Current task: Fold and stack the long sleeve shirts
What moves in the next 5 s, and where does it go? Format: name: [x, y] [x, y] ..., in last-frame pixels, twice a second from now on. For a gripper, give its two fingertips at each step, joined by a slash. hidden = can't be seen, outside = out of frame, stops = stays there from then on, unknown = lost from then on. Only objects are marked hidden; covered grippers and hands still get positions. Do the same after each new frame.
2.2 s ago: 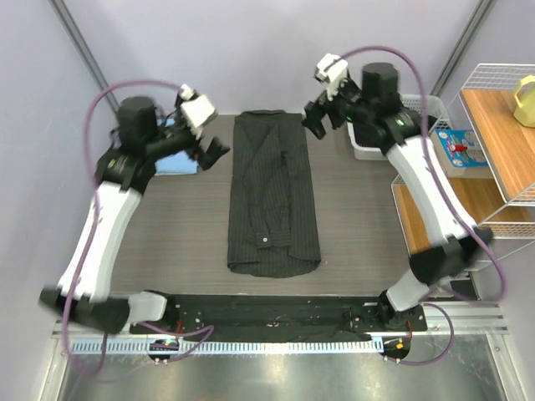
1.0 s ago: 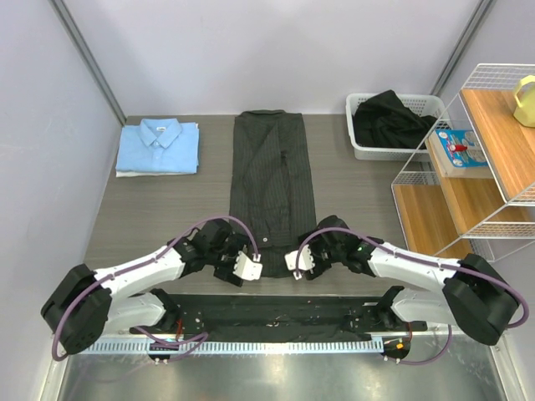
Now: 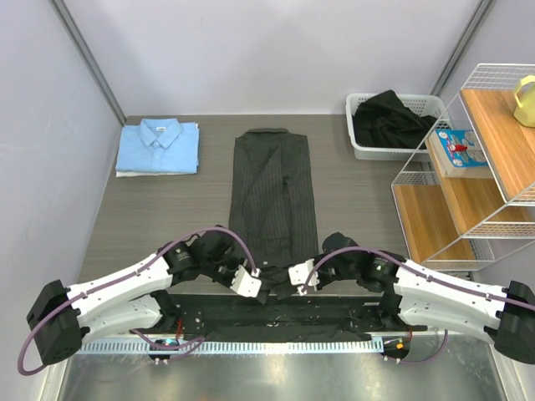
dark pinstriped shirt: [273, 211] [273, 212] [273, 212] [273, 212] [275, 212] [276, 210] [274, 186] [273, 178] stops
robot's left gripper: [244, 274]/[244, 275] [243, 270]/[236, 289] [254, 269]/[243, 297] [256, 280]/[251, 293] [260, 276]/[260, 276] [257, 276]/[257, 276] [258, 202]/[258, 202] [254, 187]/[254, 187] [251, 165]/[254, 178] [214, 153]/[228, 162] [258, 214]/[266, 213]
robot's right gripper: [306, 266]/[306, 266] [309, 271]/[309, 269] [309, 273]/[309, 272] [310, 274]/[309, 273] [311, 273]/[311, 272] [313, 272]/[313, 271] [307, 202]/[307, 201] [301, 187]/[301, 186] [301, 181]/[305, 166] [310, 166]/[322, 155] [282, 203]/[289, 202]

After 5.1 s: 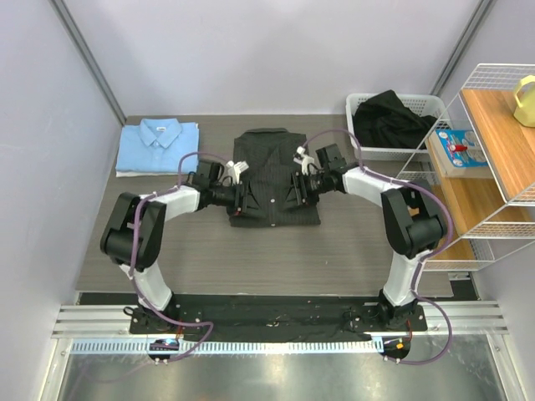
dark pinstriped shirt: [273, 179] [273, 182] [274, 184] [274, 185] [274, 185] [275, 194] [276, 206] stops
robot's left gripper: [257, 218]/[266, 215] [246, 236]/[255, 230] [252, 223]/[261, 220] [244, 241]/[253, 236] [254, 201]/[262, 198] [242, 198]/[248, 192] [242, 209]/[246, 207] [247, 202]/[251, 200] [241, 197]/[245, 196] [248, 209]/[252, 206] [250, 200]/[254, 198]
robot's right gripper: [282, 209]/[289, 209] [291, 223]/[299, 225] [289, 232]/[295, 233] [305, 244]/[311, 247] [291, 198]/[297, 199] [290, 200]/[296, 200] [294, 217]/[300, 217] [292, 213]/[296, 214] [292, 213]/[296, 213] [292, 213]/[296, 213] [285, 205]/[289, 205]

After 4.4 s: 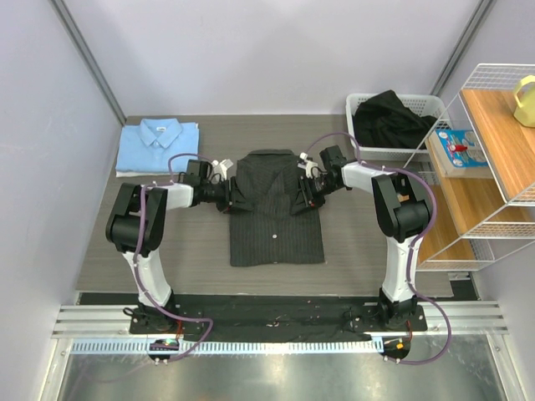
dark pinstriped shirt: [276, 210] [276, 210] [276, 210] [278, 210] [280, 210] [280, 210] [280, 210] [280, 212] [281, 230] [281, 240] [280, 240]
robot's left gripper: [248, 211]/[253, 208] [245, 199]/[249, 197] [256, 220]/[259, 217] [257, 229]/[261, 228] [251, 250]/[257, 245] [252, 227]/[261, 243] [260, 257]/[259, 272] [267, 259]/[267, 260] [260, 279]/[260, 280] [255, 285]/[254, 285] [253, 286]/[253, 287]
robot's right gripper: [292, 213]/[296, 213] [288, 207]/[293, 207] [269, 215]/[273, 216] [276, 217]/[282, 218] [283, 259]/[287, 260] [274, 213]/[278, 212] [273, 219]/[276, 218] [273, 220]/[277, 219] [274, 219]/[279, 218] [276, 224]/[279, 222] [274, 235]/[276, 234]

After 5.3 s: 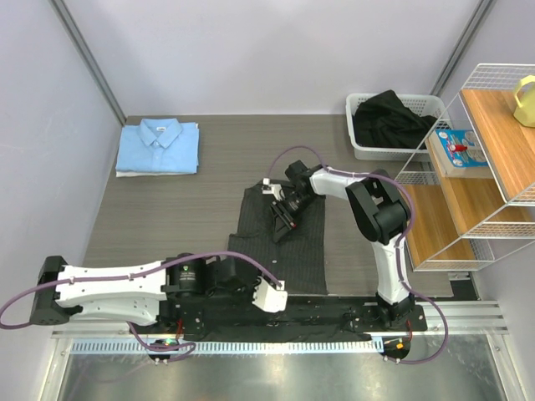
dark pinstriped shirt: [281, 240] [283, 245] [284, 245] [283, 246] [283, 242] [281, 241] [280, 256] [279, 261] [279, 261] [278, 258] [277, 253]
robot's left gripper: [259, 279]/[259, 279] [262, 246]/[262, 246] [271, 233]/[271, 233] [271, 234]/[271, 234] [274, 216]/[274, 216] [274, 220]/[274, 220] [272, 242]/[272, 243] [266, 225]/[267, 239] [270, 239]/[271, 249] [272, 224]/[272, 225] [266, 221]/[267, 222]
robot's right gripper: [274, 242]/[277, 241] [273, 262]/[275, 260] [272, 255]/[276, 251] [281, 209]/[286, 204] [285, 212]/[289, 208] [285, 214]/[287, 211] [285, 234]/[288, 232] [284, 215]/[288, 212] [281, 221]/[284, 220] stops

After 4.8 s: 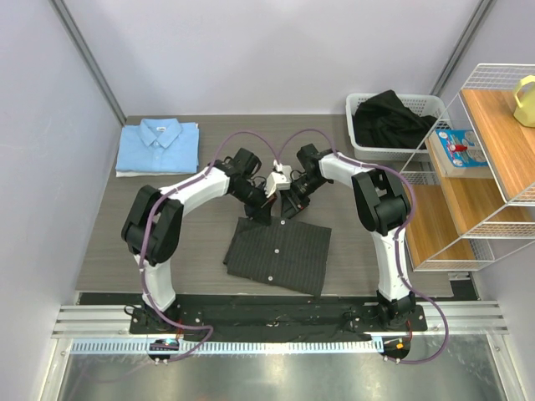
dark pinstriped shirt: [278, 255] [276, 251] [275, 250] [274, 248] [271, 243] stops
robot's left gripper: [270, 223]/[270, 223] [263, 209]/[266, 215] [243, 207]/[250, 216] [247, 215]/[247, 215] [232, 208]/[239, 209] [283, 208]/[298, 234] [303, 230]/[321, 251] [308, 236]/[326, 256] [308, 239]/[316, 246] [308, 241]/[321, 255] [311, 247]/[313, 248]
robot's right gripper: [281, 222]/[284, 220] [288, 211]/[295, 206] [311, 215]/[322, 206] [316, 218]/[316, 217] [312, 208]/[321, 204] [332, 222]/[341, 225] [337, 227]/[342, 230] [335, 235]/[339, 239] [331, 239]/[334, 243] stops

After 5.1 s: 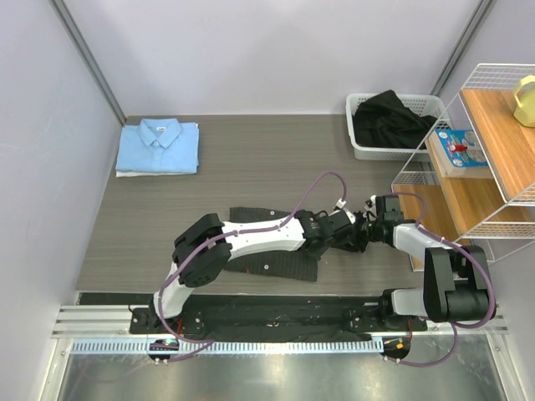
robot's left gripper: [311, 247]/[312, 247] [310, 240]/[324, 253] [309, 244]/[319, 253] [309, 247]/[310, 247] [309, 244]/[309, 244] [309, 244]/[309, 244] [305, 243]/[305, 243] [275, 208]/[288, 212] [209, 229]/[215, 228] [222, 249]/[233, 242] [227, 250]/[240, 242]
robot's right gripper: [328, 241]/[331, 245] [327, 241]/[331, 244] [328, 243]/[332, 247] [325, 241]/[328, 245] [314, 245]/[317, 248] [312, 251]/[315, 254] [312, 250]/[312, 250] [315, 249]/[315, 249] [313, 233]/[313, 233] [314, 230]/[314, 230] [314, 229]/[314, 229]

